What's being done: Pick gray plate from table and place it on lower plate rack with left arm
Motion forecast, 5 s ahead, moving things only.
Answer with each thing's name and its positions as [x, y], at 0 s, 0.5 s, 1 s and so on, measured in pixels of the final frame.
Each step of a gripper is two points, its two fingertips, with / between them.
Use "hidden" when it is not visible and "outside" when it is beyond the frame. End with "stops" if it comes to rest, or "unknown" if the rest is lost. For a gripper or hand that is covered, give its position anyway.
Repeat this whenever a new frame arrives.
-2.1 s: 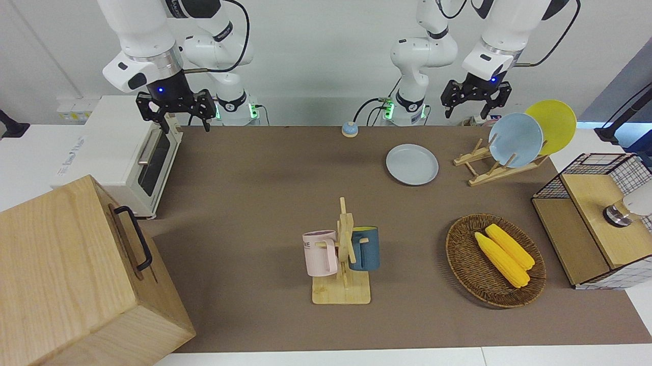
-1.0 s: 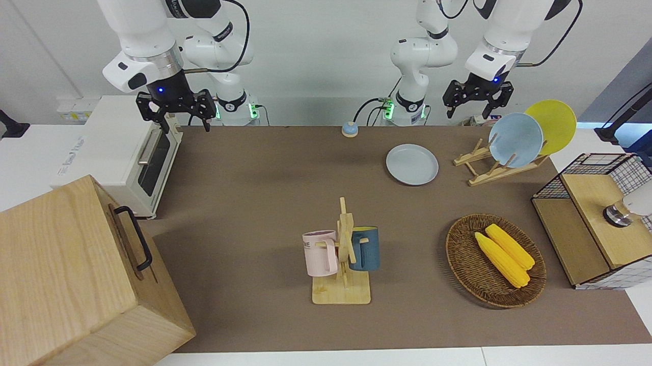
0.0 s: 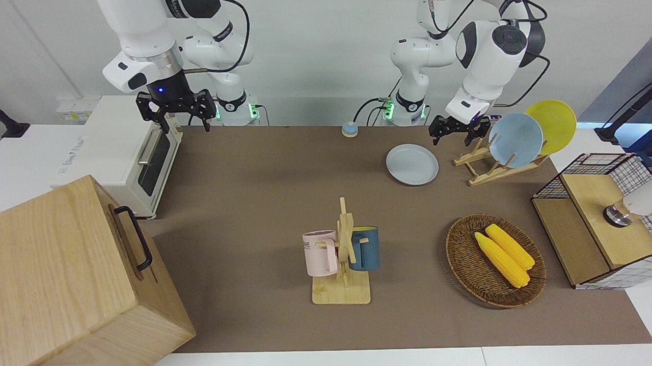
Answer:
gray plate: [412, 165] [412, 165] [412, 165] [412, 165] [410, 166] [408, 168] [406, 170] [405, 172] [405, 174] [415, 167] [430, 144]
robot's left gripper: [436, 143]/[465, 143] [431, 156]/[458, 157] [426, 163]/[452, 165] [420, 174]/[445, 177] [417, 177]/[442, 181] [420, 179]/[437, 182] [427, 181]/[430, 181] [428, 180]/[429, 180] [429, 180]/[431, 180] [440, 167]/[440, 167] [459, 140]/[459, 140]

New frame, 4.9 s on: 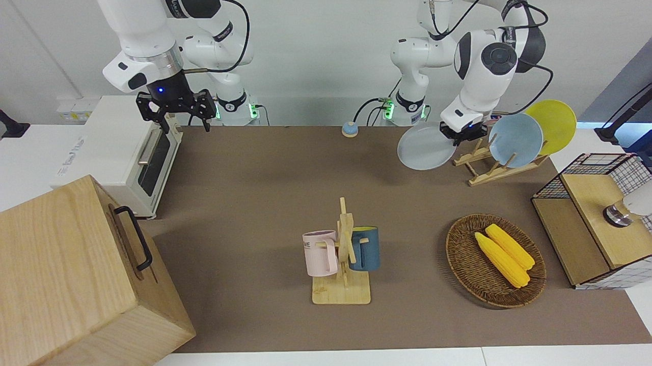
gray plate: [428, 145] [441, 132] [457, 124] [475, 119] [481, 120] [486, 125] [489, 130] [488, 136] [487, 143] [487, 147] [486, 151]
robot's left gripper: [456, 143]/[456, 144] [470, 126]/[470, 126] [493, 114]/[493, 114] [505, 101]/[505, 101] [507, 94]/[507, 94] [505, 98]/[505, 97] [505, 101]/[506, 101] [500, 109]/[501, 109] [498, 116]/[498, 116] [498, 121]/[498, 120] [499, 125]/[499, 125]

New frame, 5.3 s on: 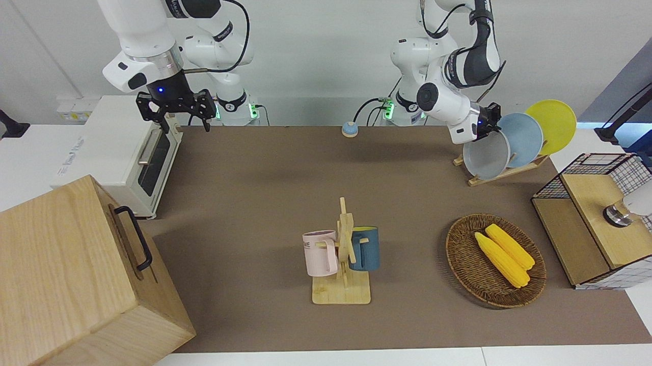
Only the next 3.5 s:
robot's left gripper: [498, 128]/[499, 128] [495, 135]/[503, 124] [489, 140]/[506, 117] [489, 142]/[506, 117] [471, 141]/[492, 119] [446, 137]/[474, 125] [435, 132]/[466, 135] [431, 132]/[463, 135]

